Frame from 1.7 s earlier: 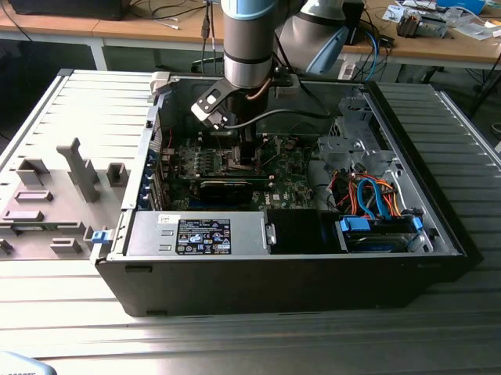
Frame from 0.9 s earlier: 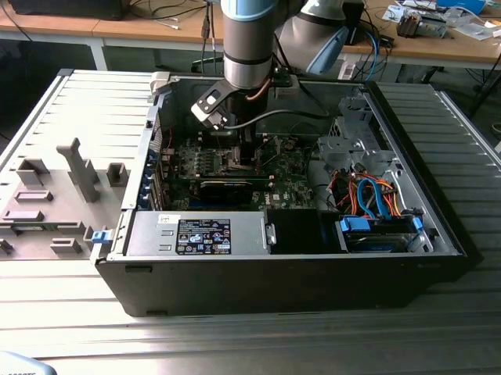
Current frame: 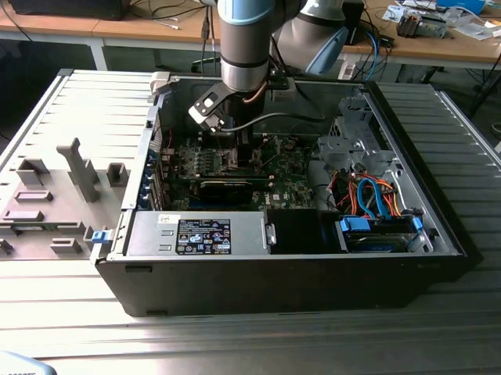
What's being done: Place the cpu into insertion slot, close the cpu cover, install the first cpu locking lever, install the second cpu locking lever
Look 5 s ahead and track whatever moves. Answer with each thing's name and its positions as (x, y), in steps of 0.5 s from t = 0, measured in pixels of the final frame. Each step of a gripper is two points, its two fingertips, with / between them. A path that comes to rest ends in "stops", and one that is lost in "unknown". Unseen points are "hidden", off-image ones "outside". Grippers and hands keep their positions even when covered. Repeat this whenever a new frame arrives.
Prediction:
gripper: (244, 166)/(242, 151) (243, 167)/(242, 152) (242, 168)/(241, 153) (241, 172)/(241, 157) (241, 171)/(240, 154) (242, 168)/(241, 151) (241, 166)/(241, 155) (242, 164)/(241, 160) stops

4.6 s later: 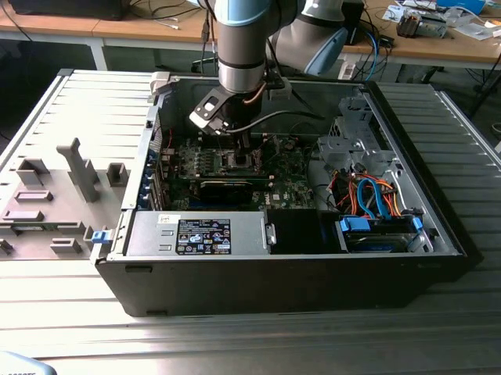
gripper: (241, 163)/(241, 162) (241, 164)/(241, 163) (242, 163)/(242, 163) (242, 159)/(242, 159) (242, 158)/(242, 158) (242, 157)/(242, 157) (242, 157)/(242, 157) (242, 156)/(242, 156) (242, 155)/(242, 155) (242, 153)/(242, 153) (243, 150)/(242, 150)

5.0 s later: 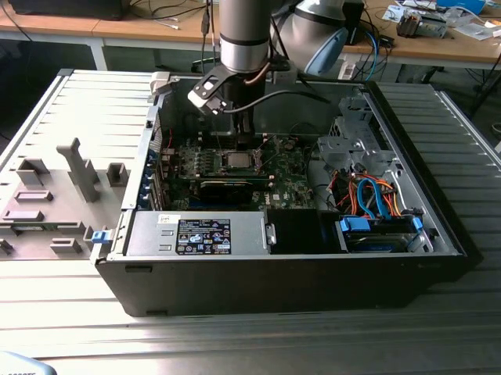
gripper: (243, 150)/(242, 150) (243, 149)/(243, 149) (243, 148)/(243, 148) (243, 147)/(243, 146) (243, 146)/(243, 146) (243, 145)/(243, 145) (243, 143)/(243, 143) (243, 141)/(243, 141) stops

